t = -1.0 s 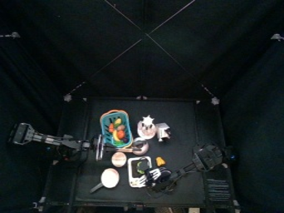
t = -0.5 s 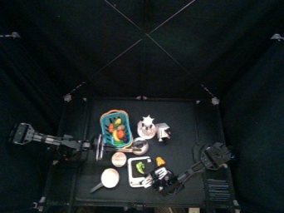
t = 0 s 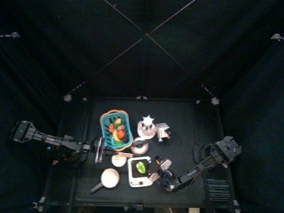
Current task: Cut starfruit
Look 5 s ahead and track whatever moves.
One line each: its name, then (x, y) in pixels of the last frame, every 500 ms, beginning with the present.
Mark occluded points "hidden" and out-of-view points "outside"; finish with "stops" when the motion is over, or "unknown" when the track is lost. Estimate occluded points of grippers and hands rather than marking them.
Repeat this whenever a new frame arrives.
toy knife: (129, 155) (132, 161) (135, 162) (137, 164) (138, 165) stops
robot's left gripper: (114, 153) (118, 157) (121, 159) (123, 165) (126, 167) (126, 168) (126, 169) (127, 170) (128, 171) stops

